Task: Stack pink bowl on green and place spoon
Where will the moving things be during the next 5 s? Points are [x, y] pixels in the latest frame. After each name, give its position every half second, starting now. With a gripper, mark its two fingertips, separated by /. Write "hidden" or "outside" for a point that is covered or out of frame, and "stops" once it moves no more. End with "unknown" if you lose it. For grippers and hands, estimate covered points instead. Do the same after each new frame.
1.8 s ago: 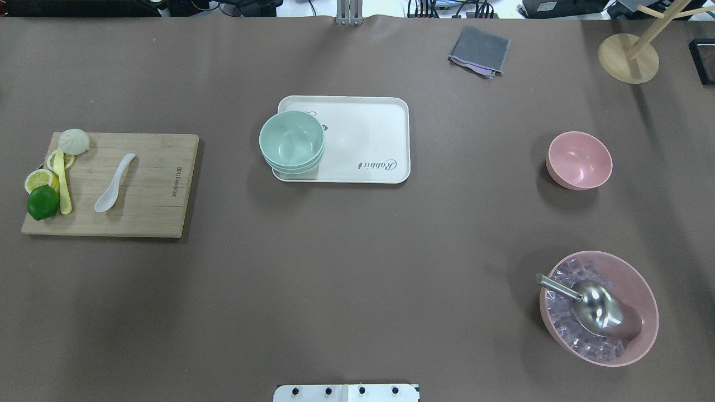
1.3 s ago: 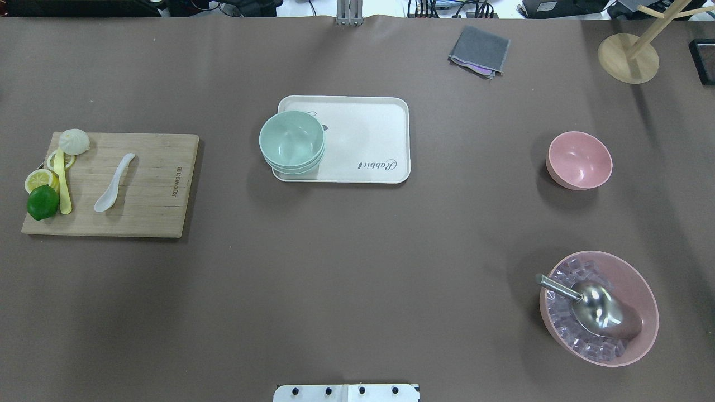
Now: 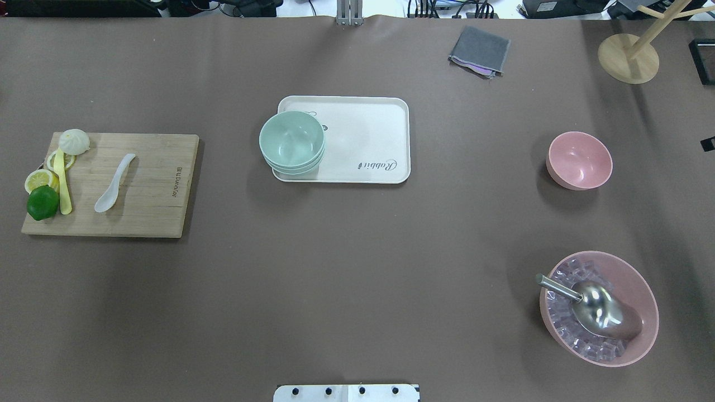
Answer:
small pink bowl: [579, 161] [579, 161] [579, 161] [579, 161] [579, 161] [575, 161] [551, 144] [461, 116] [377, 113] [303, 117] [298, 124]
robot's right gripper: [705, 144]/outside [644, 159]/[676, 143] [603, 158]/[636, 145] [590, 152]/[623, 143] [589, 157]/[617, 150] [597, 156]/[604, 155] [578, 138]/[580, 137] [493, 111]/[495, 111] [399, 108]/[401, 109] [334, 123]/[336, 123] [320, 128]/[322, 128]

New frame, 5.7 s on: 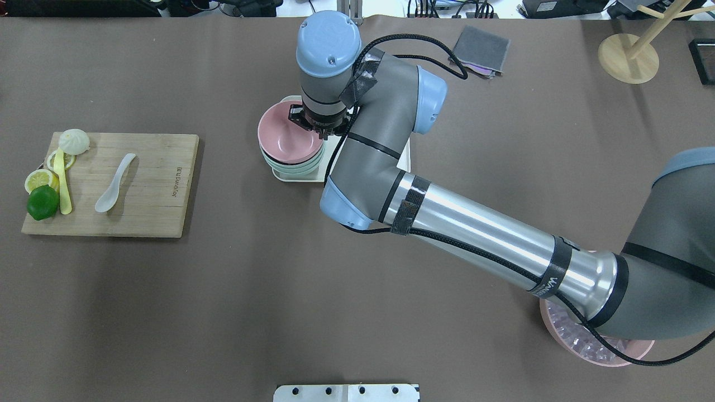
robot's left gripper: outside outside outside outside outside outside [72, 134]/[109, 142] [105, 154]/[141, 162] [106, 161]/[136, 168] [116, 165]/[129, 169] [116, 168]/[128, 171]
robot's right gripper: [323, 136]/[325, 136] [321, 141]/[322, 142] [321, 142]/[323, 142] [319, 138]/[324, 139] [311, 128]/[343, 134] [365, 110]/[405, 112] [455, 99]/[495, 94] [554, 87]/[594, 80] [612, 90]/[653, 82] [636, 96]/[677, 88] [642, 102]/[684, 93]

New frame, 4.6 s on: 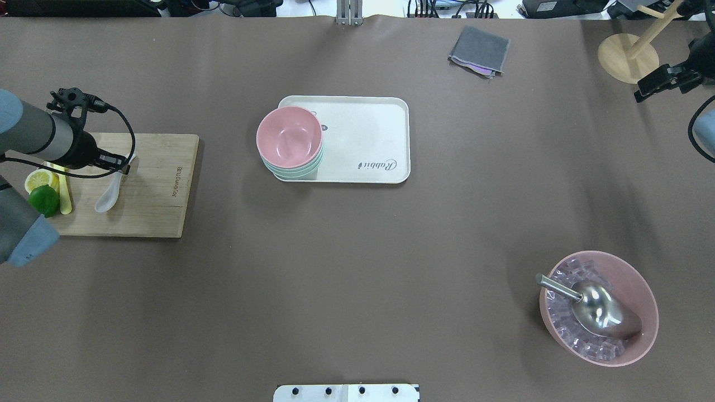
white soup spoon: [114, 185] [114, 185] [116, 185] [140, 171] [209, 137] [283, 131] [297, 128] [296, 129] stops
robot's left gripper: [115, 166]/[129, 169] [117, 168]/[128, 171] [123, 170]/[129, 171] [139, 156]/[146, 158] [211, 121]/[219, 120] [280, 117]/[287, 116] [294, 113]/[301, 112] [295, 115]/[303, 114] [281, 115]/[315, 111] [219, 110]/[259, 112] [82, 79]/[121, 95]
robot's right gripper: [638, 98]/[679, 89] [643, 102]/[684, 94] [646, 105]/[688, 97] [691, 137]/outside outside outside outside outside outside outside outside

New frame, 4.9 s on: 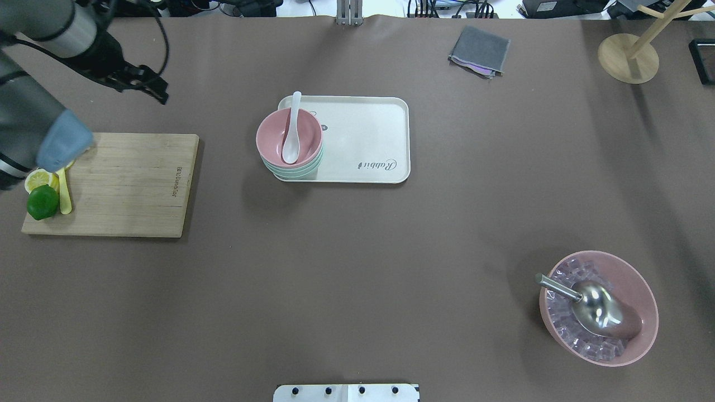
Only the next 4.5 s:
robot's left gripper: [124, 88]/[163, 100] outside outside outside outside stops

